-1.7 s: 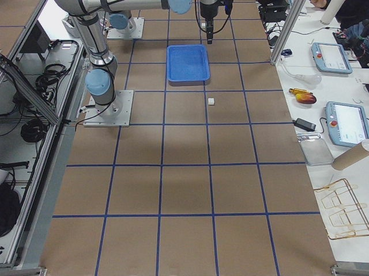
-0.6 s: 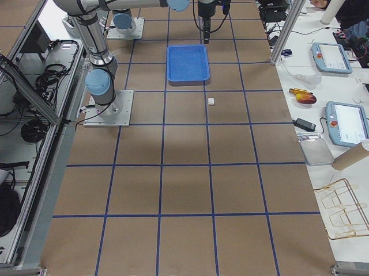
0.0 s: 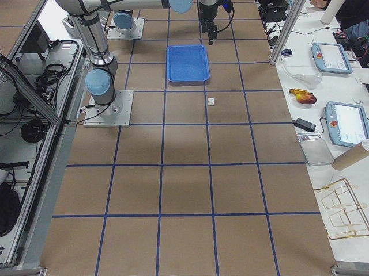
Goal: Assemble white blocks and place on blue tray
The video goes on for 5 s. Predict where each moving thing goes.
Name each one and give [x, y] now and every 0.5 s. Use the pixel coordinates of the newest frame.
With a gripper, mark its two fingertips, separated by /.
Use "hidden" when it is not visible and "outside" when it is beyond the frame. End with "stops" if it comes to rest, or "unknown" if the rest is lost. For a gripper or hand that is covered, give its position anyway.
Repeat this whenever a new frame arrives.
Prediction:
small white block: hidden hidden [204, 26] [204, 26] [204, 26] [204, 28] [200, 37] [194, 49] [190, 58] hidden hidden
robot's left gripper: [211, 10]/[210, 16] [206, 17]/[205, 23] [204, 22]/[203, 27] [203, 26]/[203, 30] [204, 26]/[204, 29] [204, 27]/[204, 29] [198, 39]/[199, 41] [192, 49]/[194, 52] [190, 57]/[190, 60] [187, 61]/[187, 64] [186, 55]/[188, 62]
robot's right gripper: [205, 33]/[210, 44] [209, 50]/[221, 59] [218, 75]/[234, 81] [218, 95]/[234, 98] [213, 104]/[229, 106] [206, 104]/[221, 106] [203, 102]/[218, 103] [204, 101]/[215, 102] [208, 101]/[213, 101] [208, 93]/[214, 94] [203, 75]/[208, 76]

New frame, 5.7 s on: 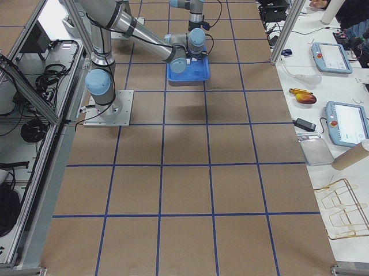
small white block: [194, 60] [191, 63] [189, 65] stops
robot's left gripper: [191, 52]/[193, 53] [189, 55]/[189, 55] [188, 57]/[188, 57] stops
robot's right gripper: [192, 59]/[198, 59] [187, 61]/[192, 61] [187, 64]/[193, 64] [187, 65]/[192, 65] [186, 66]/[191, 66] [186, 65]/[191, 66] [185, 65]/[190, 65] [182, 64]/[194, 65] [190, 59]/[203, 61] [195, 52]/[210, 55] [198, 38]/[215, 42]

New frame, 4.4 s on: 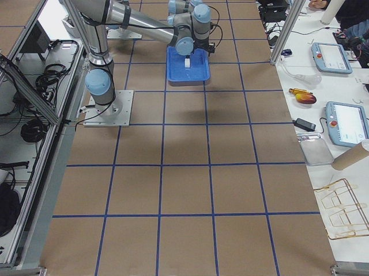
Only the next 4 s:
robot's left gripper: [188, 59]/[188, 59] [188, 59]/[188, 59] [188, 60]/[188, 60] [194, 55]/[194, 55] [204, 39]/[204, 39] [205, 14]/[205, 14] outside outside outside
robot's right gripper: [195, 53]/[209, 56] [198, 40]/[214, 44] [194, 28]/[211, 33] [196, 26]/[208, 35] [202, 25]/[206, 36] [206, 25]/[208, 36] [204, 30]/[206, 41] stops

